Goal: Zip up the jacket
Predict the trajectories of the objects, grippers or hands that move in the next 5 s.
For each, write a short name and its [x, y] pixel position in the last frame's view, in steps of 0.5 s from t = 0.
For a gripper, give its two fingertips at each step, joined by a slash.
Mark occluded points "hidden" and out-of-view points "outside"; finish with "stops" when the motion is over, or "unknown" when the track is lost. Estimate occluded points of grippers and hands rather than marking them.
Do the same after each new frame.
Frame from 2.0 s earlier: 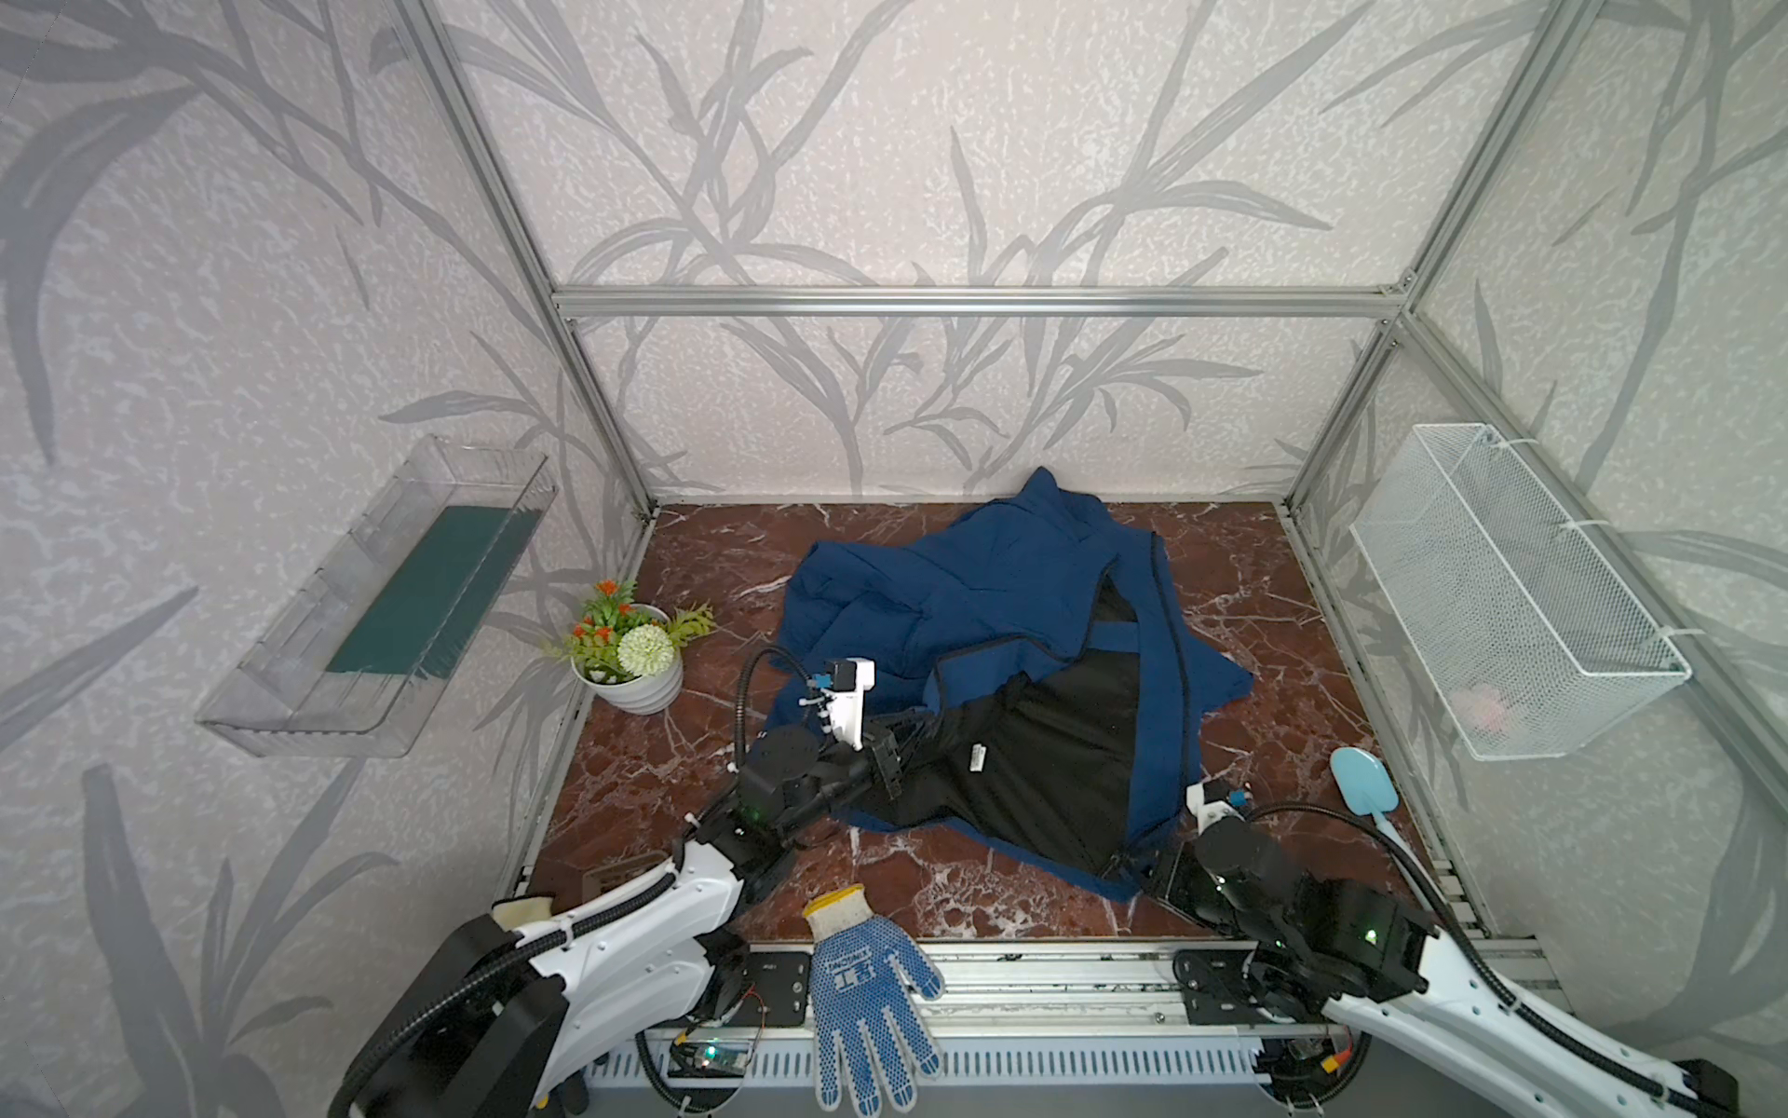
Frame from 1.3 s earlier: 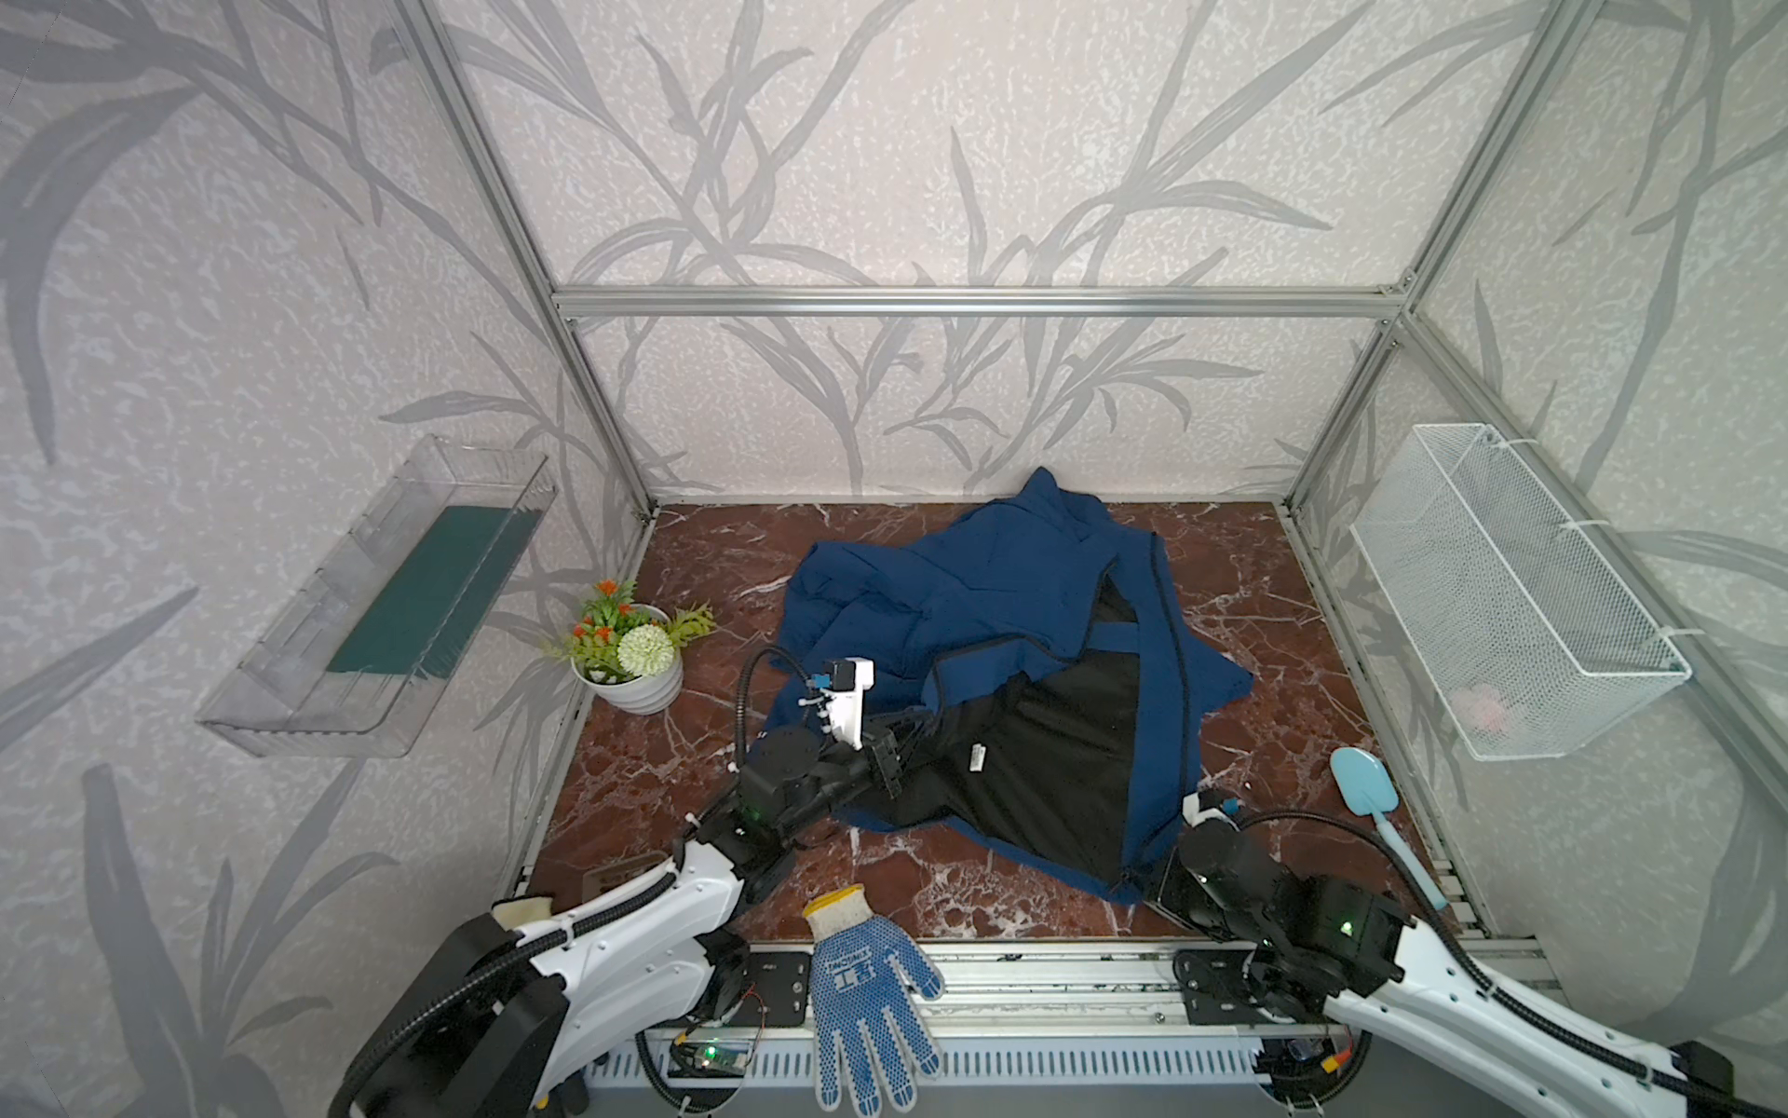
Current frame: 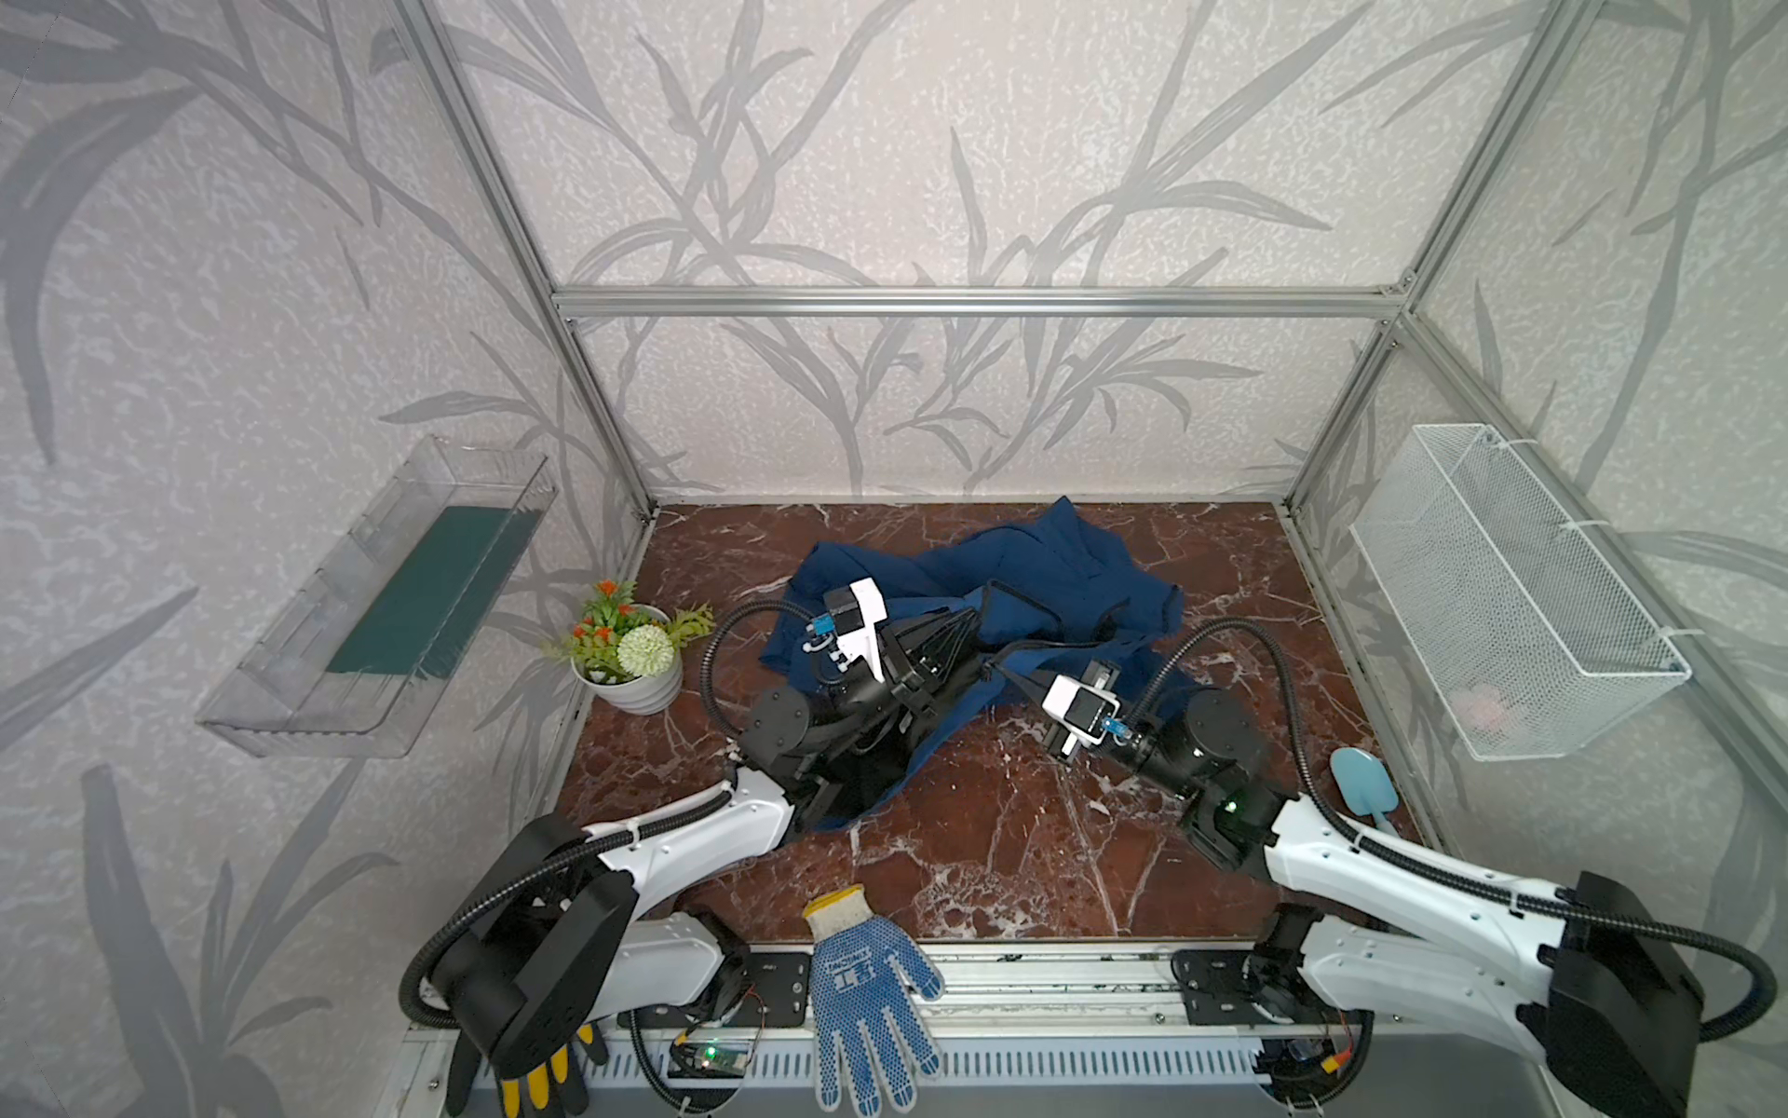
left gripper: [978, 609]/[983, 618] [956, 604]/[961, 612] [945, 610]/[950, 618] [935, 615]/[941, 623] [934, 615]/[939, 623] stops
right gripper: [1003, 671]/[1000, 679] [988, 656]/[985, 664] [975, 643]/[972, 651] [963, 632]/[960, 640] [959, 634]/[957, 642] [956, 634]/[953, 643] [956, 634]/[953, 643] [951, 634]/[948, 643] [955, 632]/[952, 640] [953, 625]/[950, 633] [946, 619]/[943, 627]

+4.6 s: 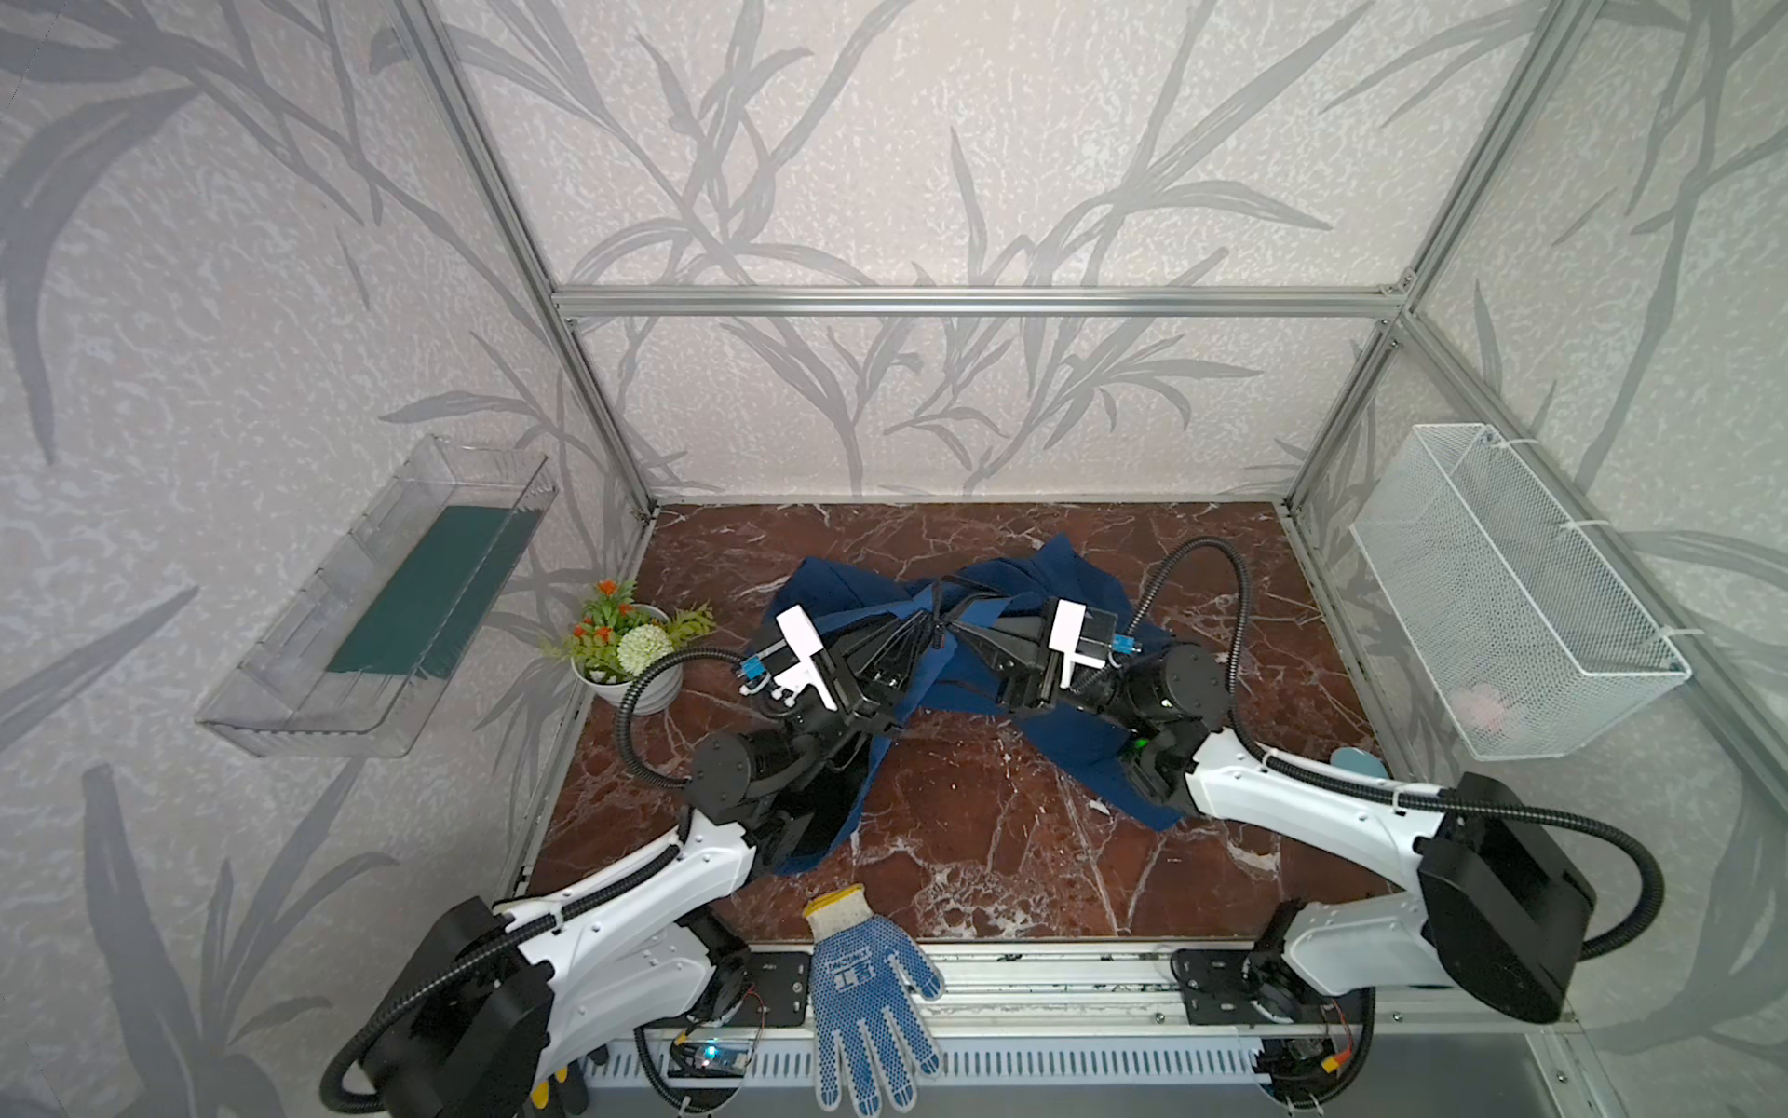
left gripper: [930, 609]/[936, 618] [925, 604]/[933, 609] [924, 600]/[930, 606] [923, 597]/[931, 603] [926, 593]/[934, 599] [929, 588]/[937, 593] [933, 590]/[942, 595] [972, 593]/[978, 601] [993, 596]/[998, 605] [996, 613]/[998, 622] [974, 616]/[977, 627]
right gripper: [953, 623]/[950, 632] [944, 618]/[942, 626] [939, 616]/[937, 625] [942, 612]/[939, 620] [944, 608]/[942, 616] [945, 595]/[942, 604] [947, 595]/[944, 604] [986, 598]/[983, 607] [1010, 603]/[1004, 608] [1018, 615]/[1011, 622] [1039, 591]/[1027, 602]

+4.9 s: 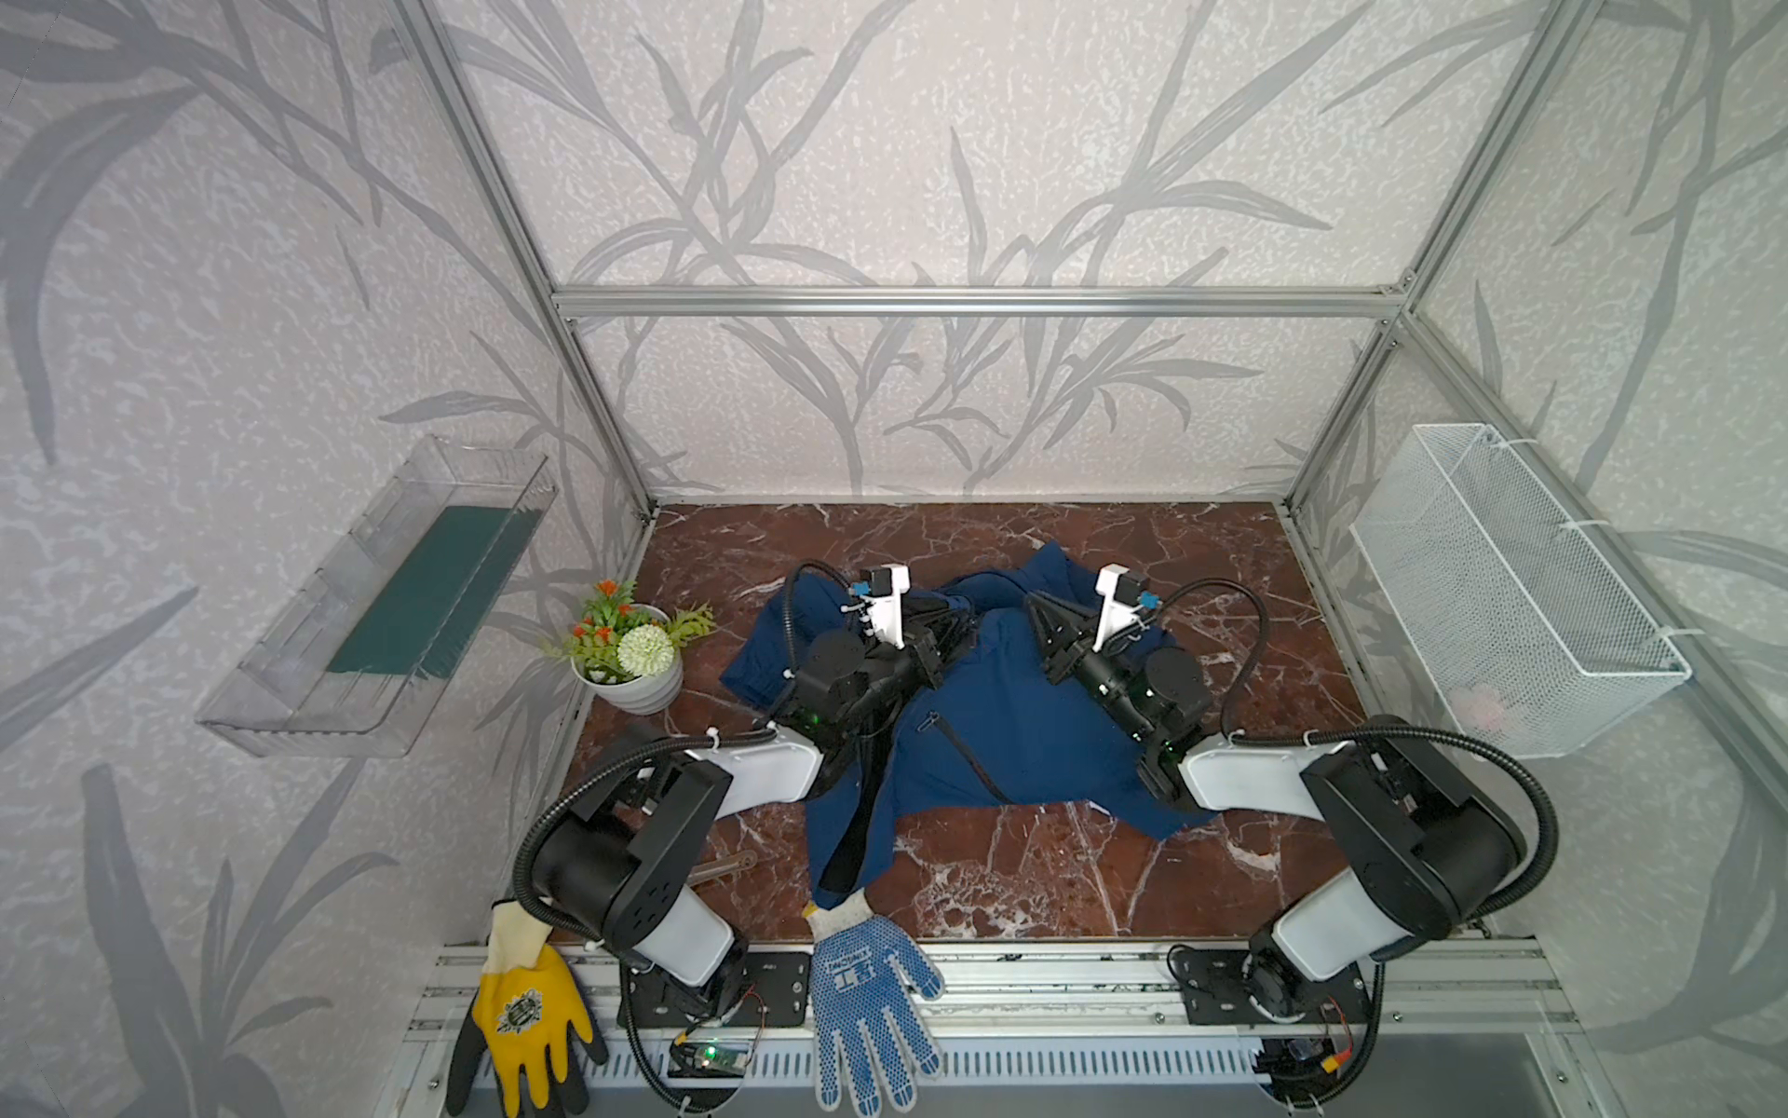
left gripper: [978, 615]/[981, 626] [960, 622]/[963, 633] [940, 629]/[943, 640] [919, 629]/[922, 640] [907, 631]/[910, 642] [904, 632]/[907, 643] stops
right gripper: [1034, 593]/[1023, 604] [1033, 595]/[1023, 607] [937, 628]/[942, 644] [902, 637]/[906, 651] [882, 642]/[884, 654] [879, 645]/[882, 656] stops

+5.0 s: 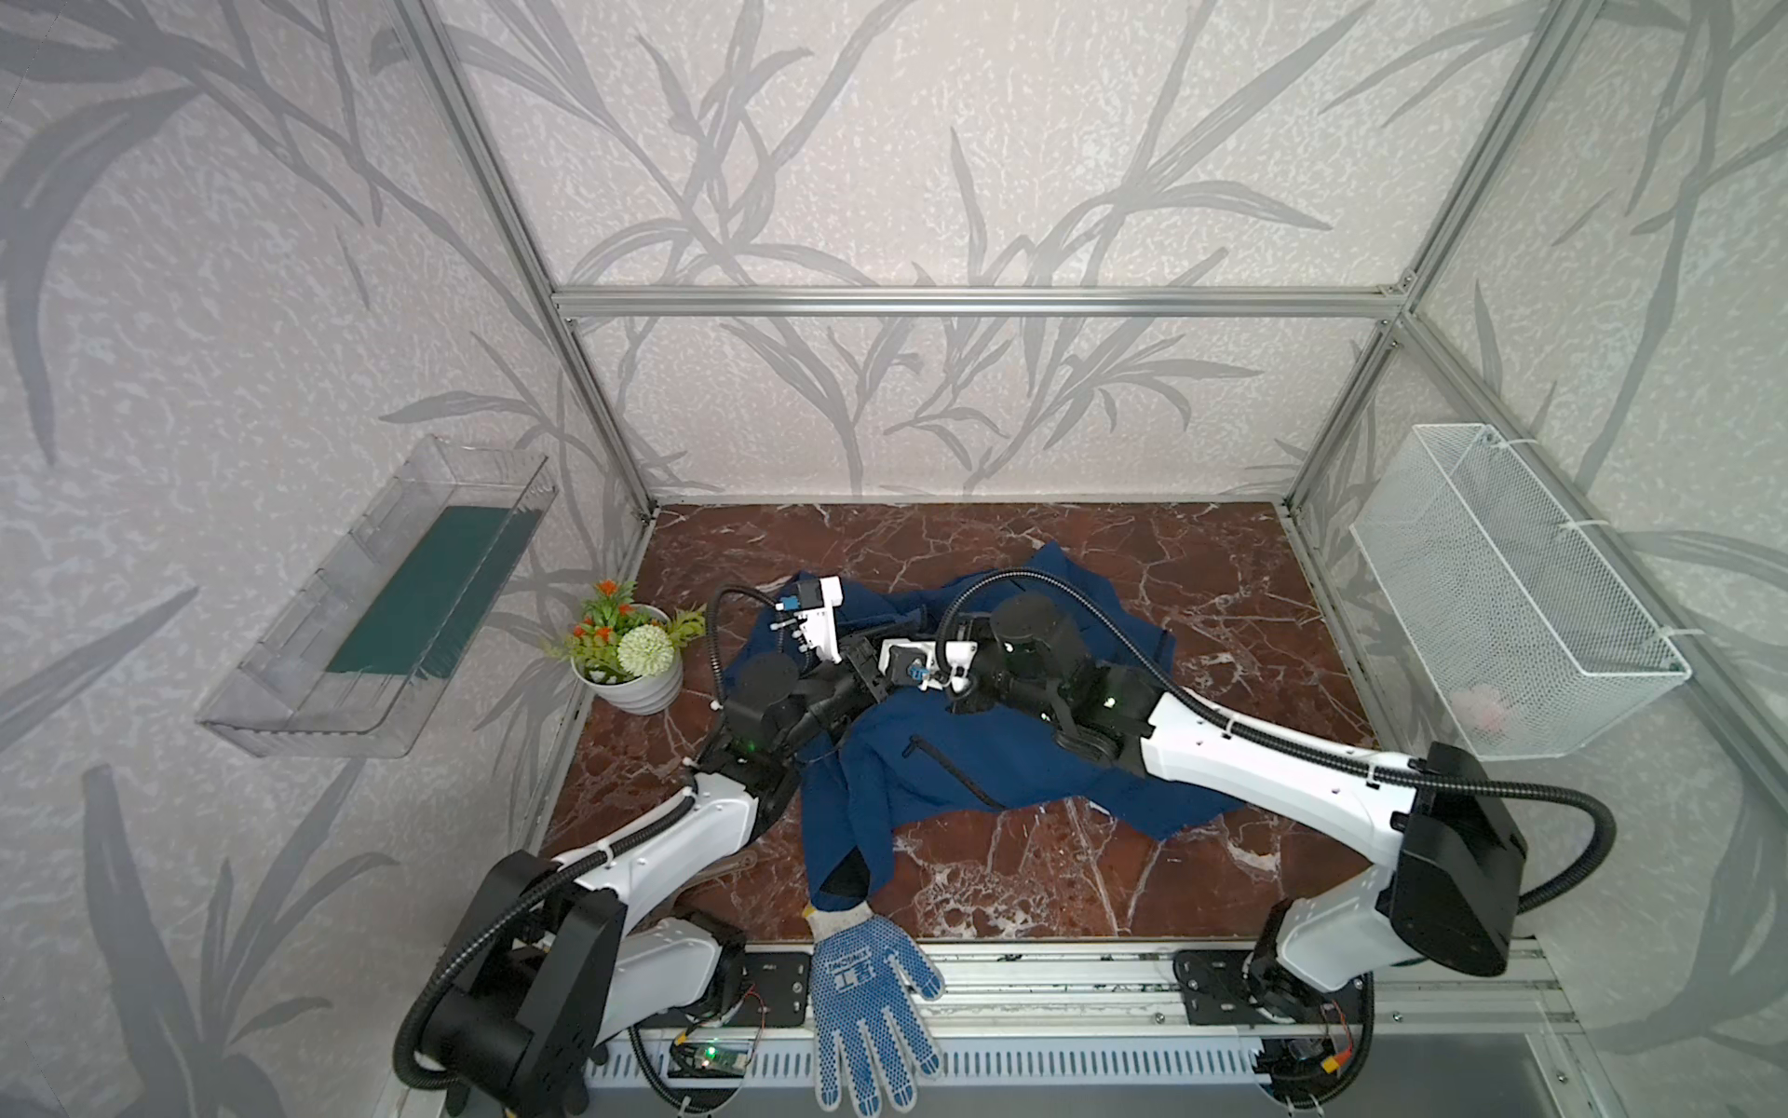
blue jacket: [986, 710] [986, 706] [986, 702] [986, 699] [984, 644] [1042, 620] [1026, 692] [1018, 698] stops
left gripper: [894, 640]/[897, 651] [894, 645]/[897, 655] [894, 649]/[897, 659] [894, 654]/[897, 662] [847, 582]/[847, 593] [819, 598]/[821, 609] [799, 706]/[799, 715] [785, 702]/[785, 711] [770, 709]/[770, 717] [809, 649]/[807, 691] [770, 645]/[776, 686]
right gripper: [877, 657]/[880, 665] [910, 632]/[911, 640] [942, 607]/[941, 615] [975, 581]/[972, 590] [1072, 511]/[1069, 519] [1151, 576]/[1148, 584] [1183, 721]/[1183, 729] [1214, 733]/[1214, 741] [1233, 742]/[1233, 753] [1160, 684]/[1162, 725] [1144, 660]/[1146, 706]

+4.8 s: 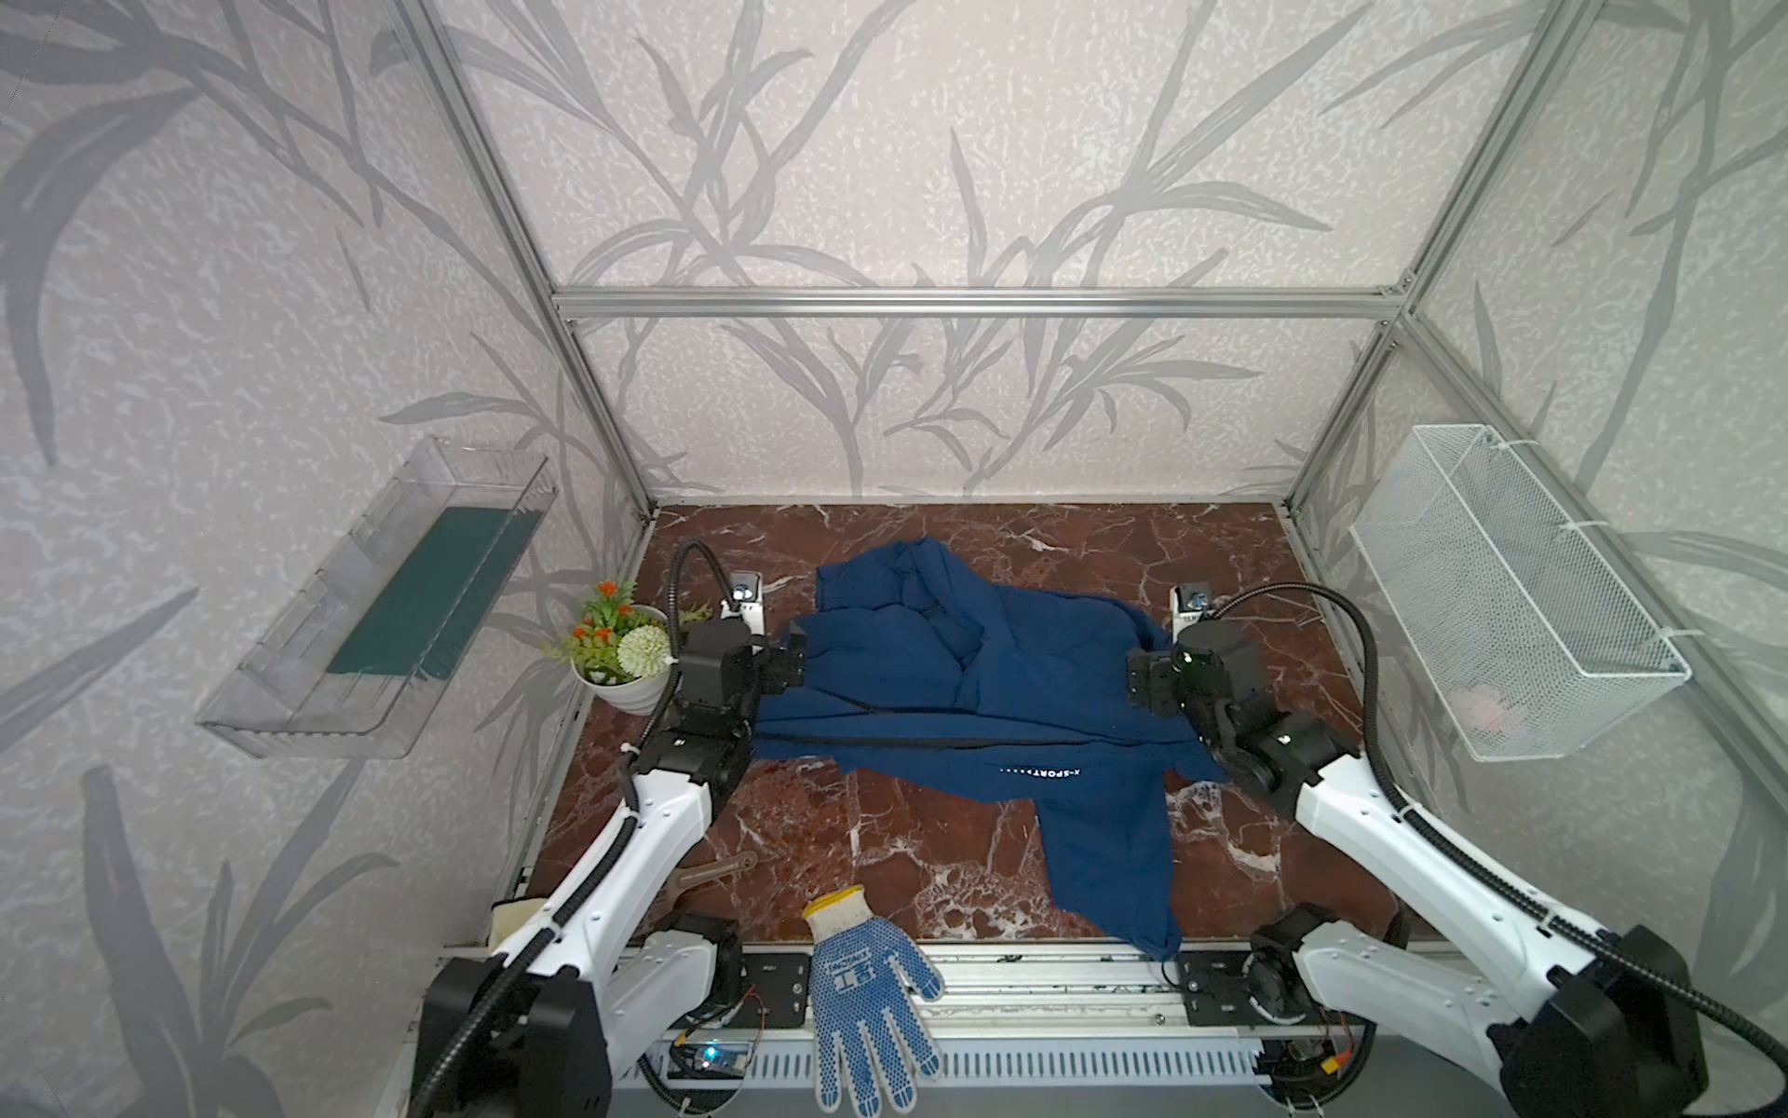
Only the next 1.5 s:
left gripper: [802, 634]/[799, 679] [724, 660]/[740, 696] [743, 660]/[760, 699] [777, 654]/[782, 696]

